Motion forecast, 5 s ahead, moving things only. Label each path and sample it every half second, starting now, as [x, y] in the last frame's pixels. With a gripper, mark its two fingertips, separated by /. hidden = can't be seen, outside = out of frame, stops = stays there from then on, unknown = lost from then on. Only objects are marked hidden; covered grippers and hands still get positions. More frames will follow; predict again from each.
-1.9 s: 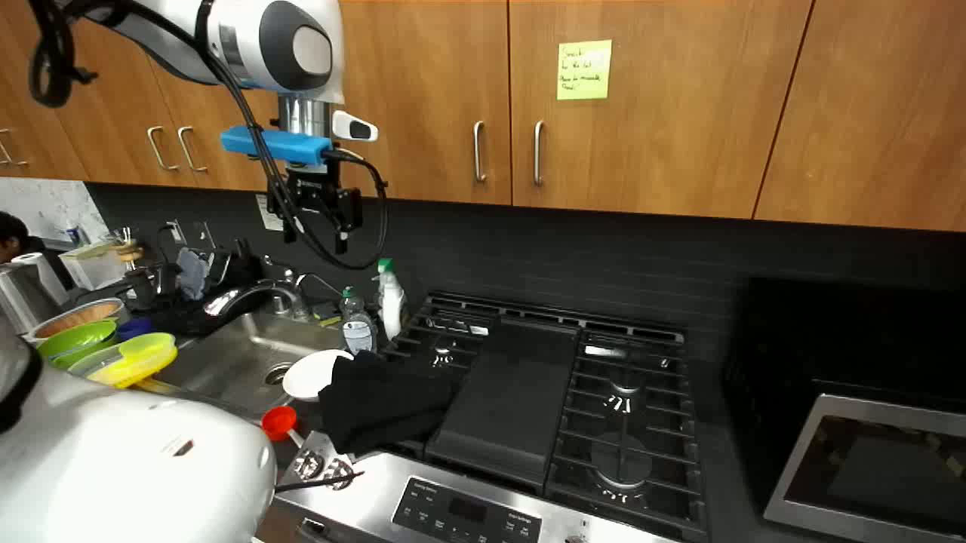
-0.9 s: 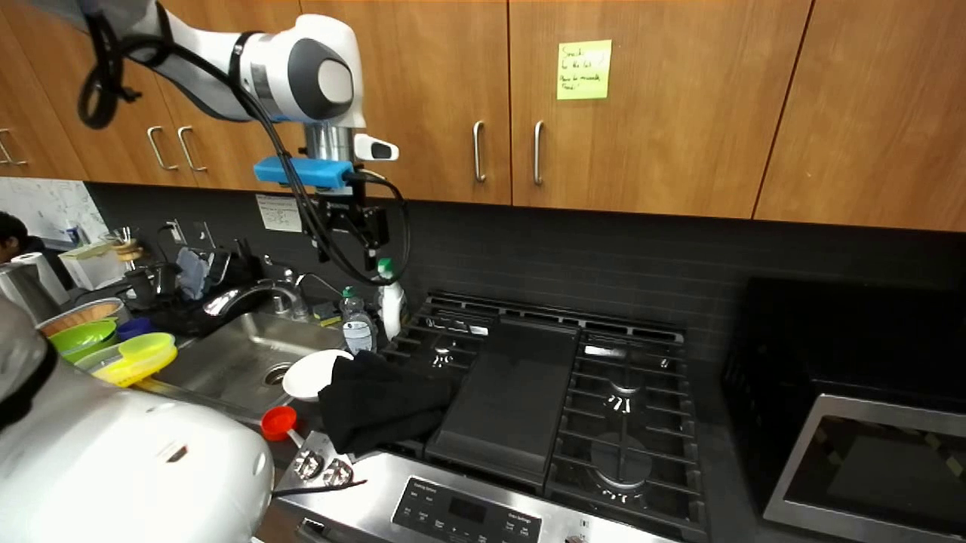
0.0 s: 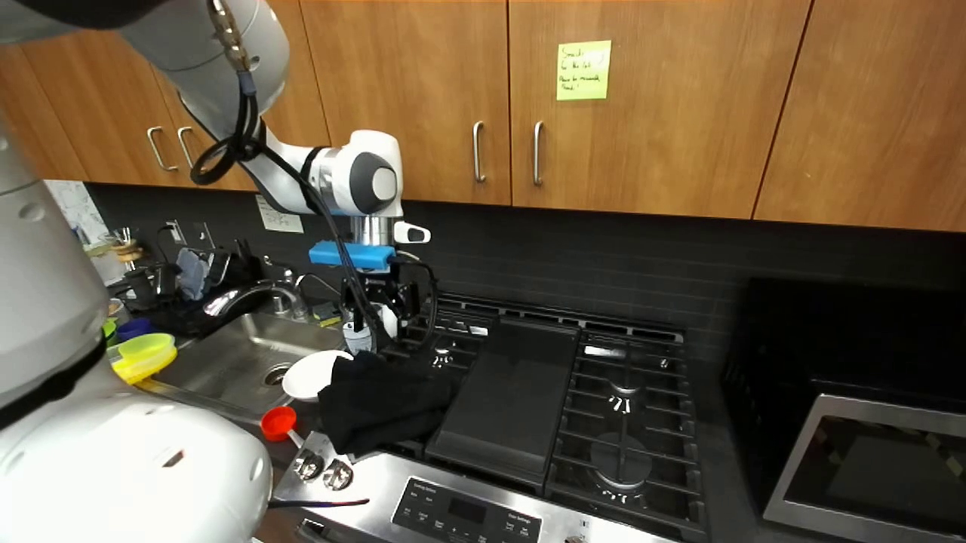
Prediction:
gripper: [401, 338]/[361, 331] [383, 382]/[343, 376] [386, 387]/[345, 382] [398, 387]/[358, 385] [388, 402]/[347, 403] [374, 429]/[332, 433] [371, 447]/[346, 450] [360, 450]/[355, 451] [360, 442]/[356, 443] [363, 433]/[359, 434] [365, 432]/[361, 433]

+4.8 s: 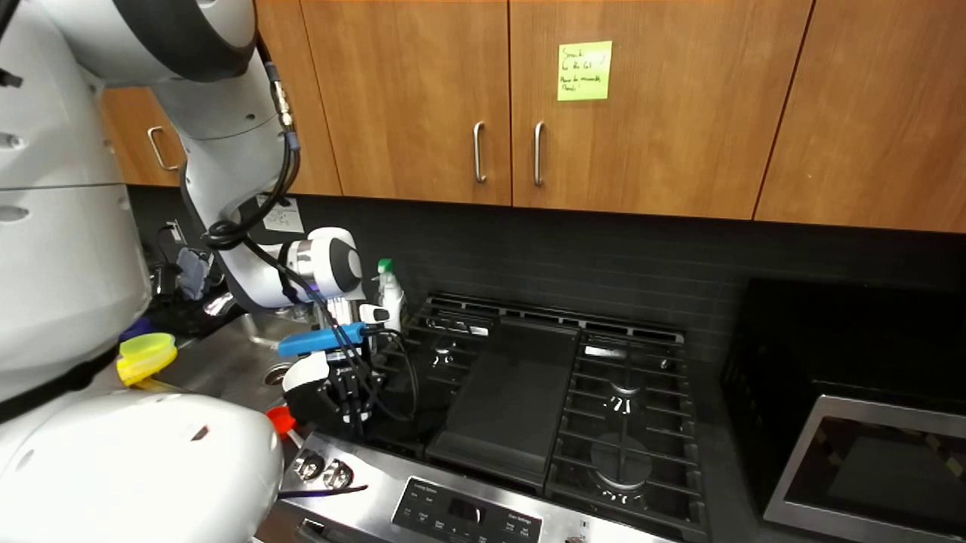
black cloth: [367, 401] [378, 425] [391, 441] [417, 415] [451, 419] [465, 427] [475, 384] [505, 367] [542, 364] [562, 358] [554, 324]
gripper: [364, 432]/[360, 433] [360, 429]/[355, 430] [362, 401]/[357, 403] [374, 376]/[369, 377] [416, 374]/[411, 374] [432, 374]/[426, 373] [445, 349]/[441, 348] [493, 295]/[489, 294] [528, 293]/[526, 292] [532, 297]/[530, 296] [518, 270]/[517, 270]

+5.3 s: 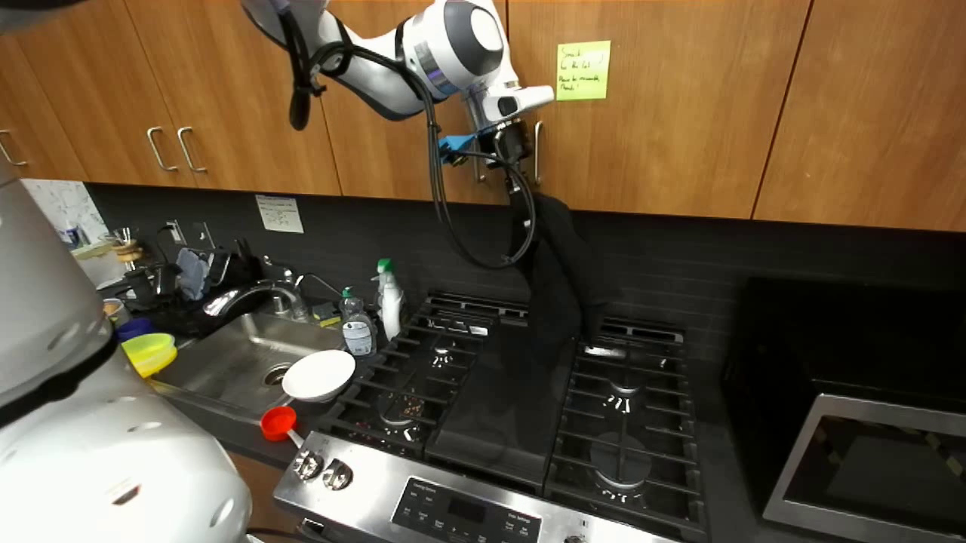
black cloth: [555, 279] [635, 307] [715, 335] [783, 356] [829, 353] [859, 353] [864, 359] [868, 365] [869, 368] [868, 382] [859, 404]
gripper: [537, 240]/[537, 239] [583, 245]/[585, 244] [678, 277]/[681, 275] [749, 312]/[752, 311] [787, 291]/[790, 289] [836, 308]/[837, 306] [849, 313]/[850, 311] [852, 313]/[853, 311] [856, 316]/[858, 314] [857, 323]/[861, 322] [828, 349]/[834, 349]

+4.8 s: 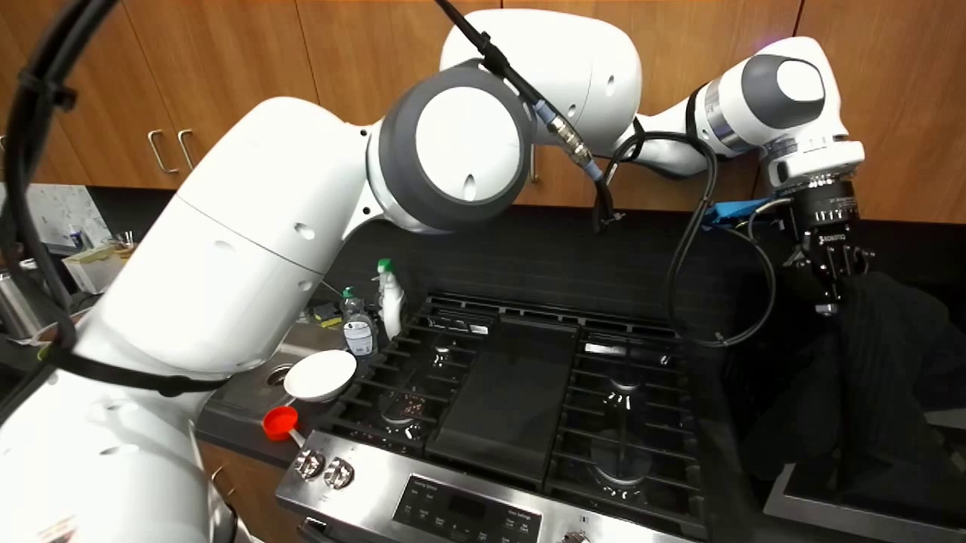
black cloth: [857, 397] [863, 413] [877, 380] [851, 356] [840, 337] [852, 328] [850, 356] [854, 378] [789, 476] [760, 512] [759, 511]
gripper: [843, 333]/[849, 331] [835, 366]/[841, 366] [834, 315]/[839, 314] [800, 270]/[804, 269] [835, 280]/[840, 278] [850, 260]/[857, 258] [838, 273]/[845, 272] [848, 300]/[855, 299] [863, 299]/[869, 299] [857, 373]/[859, 374] [851, 402]/[851, 404]

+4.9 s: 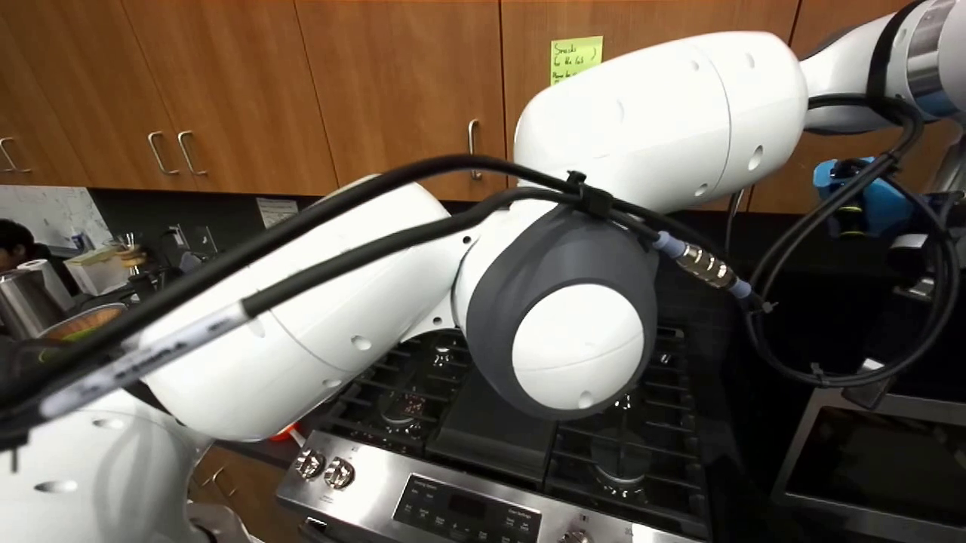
gripper: [858, 403]/[860, 404] [912, 348]/[861, 368] outside/[932, 263] outside/[848, 301] [928, 406]/[752, 417] [854, 532]/[728, 500] outside/[765, 515] outside/[774, 504] outside/[844, 522] outside/[753, 502] [742, 515]/[717, 474]

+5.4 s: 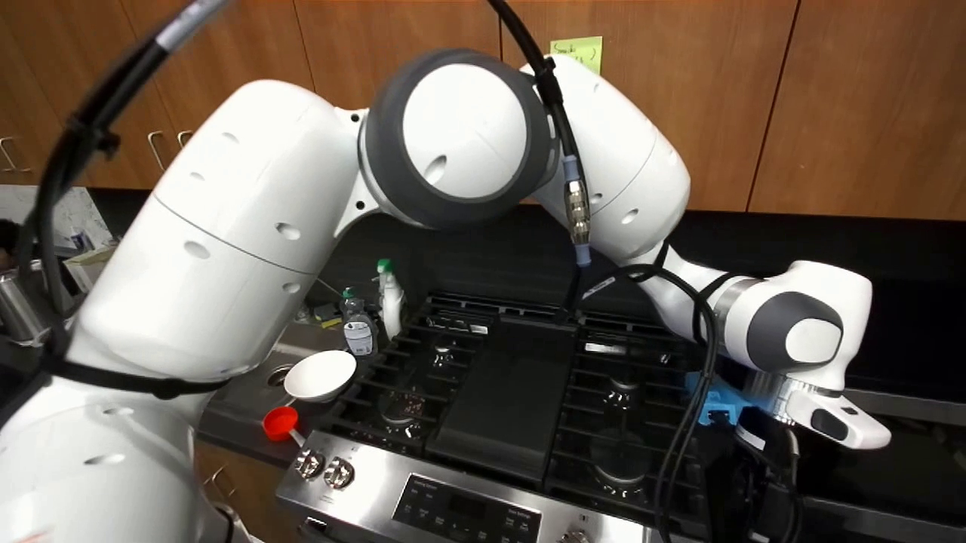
gripper: outside/[735, 510] [697, 453]/[701, 428] [707, 457]/[707, 430] [721, 483]/[714, 453] [736, 529]/[728, 494] outside/[779, 521] outside/[766, 521] [738, 540]/[731, 514] [711, 505]/[717, 491] [685, 502]/[703, 502] [687, 509]/[709, 502]

